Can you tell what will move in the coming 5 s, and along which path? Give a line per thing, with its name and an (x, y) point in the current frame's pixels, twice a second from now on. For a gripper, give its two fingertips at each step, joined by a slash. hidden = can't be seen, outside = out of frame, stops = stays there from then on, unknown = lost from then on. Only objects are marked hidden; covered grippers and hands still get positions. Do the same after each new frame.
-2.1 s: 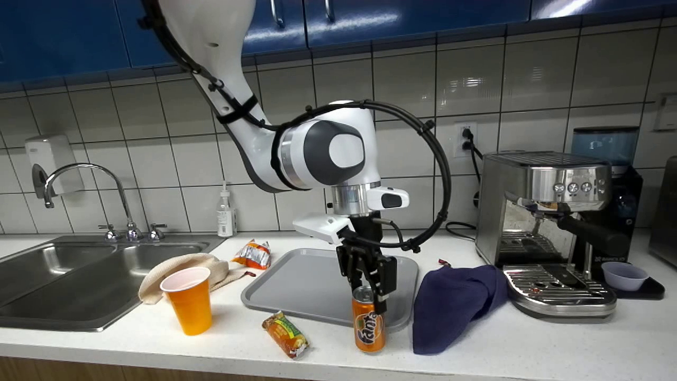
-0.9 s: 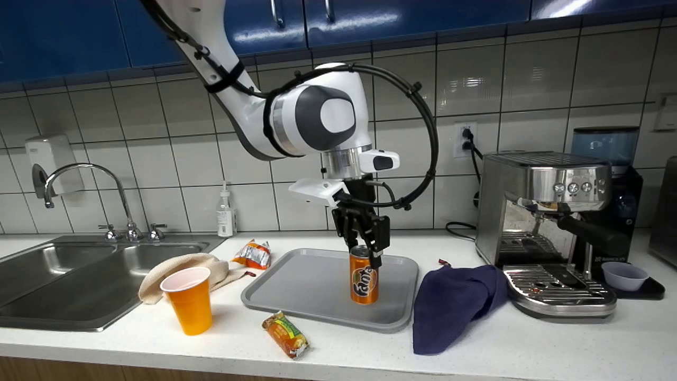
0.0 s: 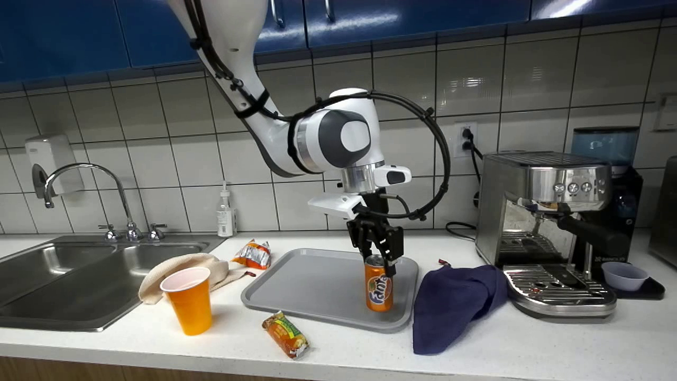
gripper: (392, 276)/(371, 269) (398, 275)/(372, 267) (400, 270)/(370, 261) (389, 261)/(359, 253) (365, 257)/(336, 249) (343, 259)/(314, 251) (328, 269)/(297, 262) (313, 283)/(279, 277) (302, 294)/(264, 290) (300, 298)/(258, 299) (299, 310)/(255, 314)

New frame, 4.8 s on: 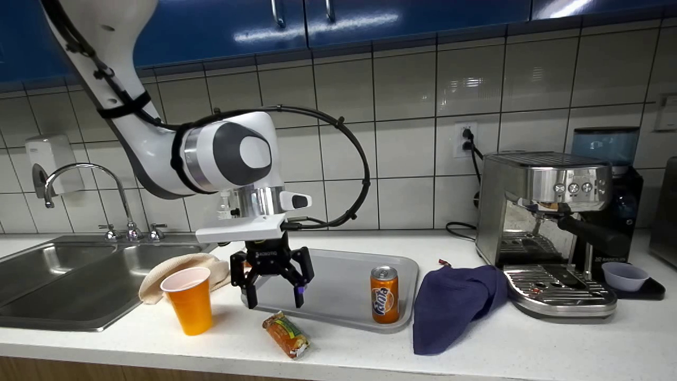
wrapped snack bar: (286, 334) (286, 334) (286, 334) (286, 334) (286, 334) (286, 334) (283, 336) (280, 337) (278, 336) (276, 332) (273, 322)
gripper: (299, 305)/(255, 308) (301, 316)/(256, 321) (301, 319)/(256, 328) (301, 323)/(256, 334) (302, 327)/(257, 338) (302, 331)/(257, 343) (299, 334)/(261, 344) (292, 340)/(271, 345) (292, 339)/(271, 345) (288, 335)/(268, 340) (285, 325)/(265, 330)

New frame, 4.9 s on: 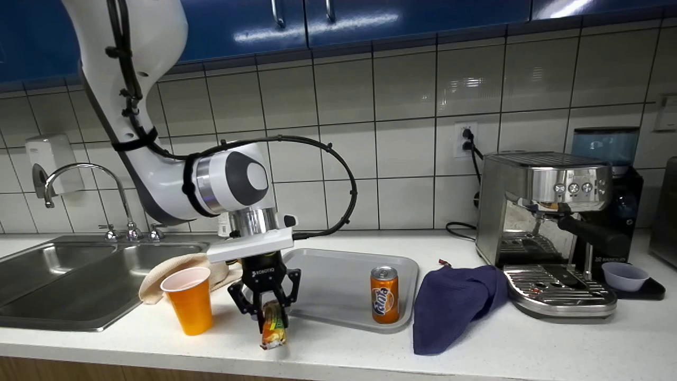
wrapped snack bar: (273, 324) (277, 310) (283, 296) (299, 284) (317, 282) (328, 287) (335, 292) stops
gripper: (285, 327)/(264, 332) (288, 314)/(268, 319) (294, 298)/(275, 302) (311, 287)/(293, 289) (327, 286)/(311, 288) (339, 292)/(323, 293) (345, 294)/(329, 296) (355, 289)/(320, 292) (353, 283)/(319, 286) (346, 270)/(312, 274) (333, 262)/(299, 266)

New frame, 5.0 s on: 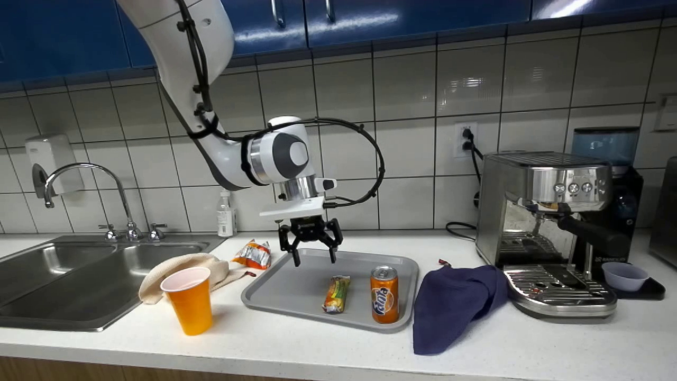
gripper: (333, 262)/(299, 266) (315, 256)/(281, 260) (295, 254)/(260, 259) (279, 252)/(242, 257) (258, 255)/(219, 259) (241, 259)/(200, 264) (233, 265)/(190, 271) (230, 268)/(187, 274) (229, 275)/(185, 281) (226, 284)/(186, 289) (213, 291)/(200, 293)

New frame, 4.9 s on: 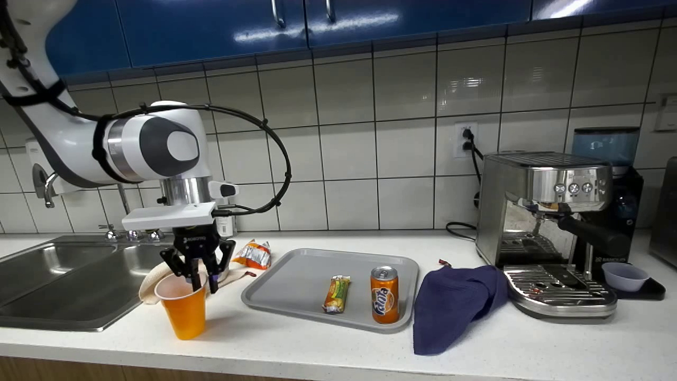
orange plastic cup: (183, 304) (185, 304) (191, 298) (199, 282) (209, 263) (230, 256) (251, 254) (263, 256) (274, 267) (285, 273) (289, 275)
gripper: (215, 291)/(198, 293) (208, 290)/(205, 290) (208, 283)/(206, 283) (210, 264)/(208, 264) (220, 248)/(218, 248) (241, 242)/(239, 242) (260, 240)/(258, 240) (273, 242)/(271, 242) (284, 254)/(282, 253) (295, 261)/(293, 260) (300, 263)/(298, 263)

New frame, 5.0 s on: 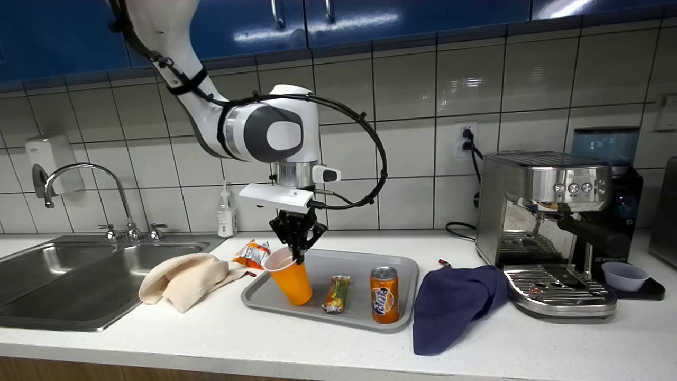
gripper: (300, 263)/(298, 263) (306, 264)/(295, 262) (317, 262)/(287, 256) (320, 257)/(287, 250) (317, 249)/(284, 243) (304, 240)/(271, 235) (290, 237)/(257, 233) (281, 238)/(247, 235) (278, 240)/(244, 240) stops

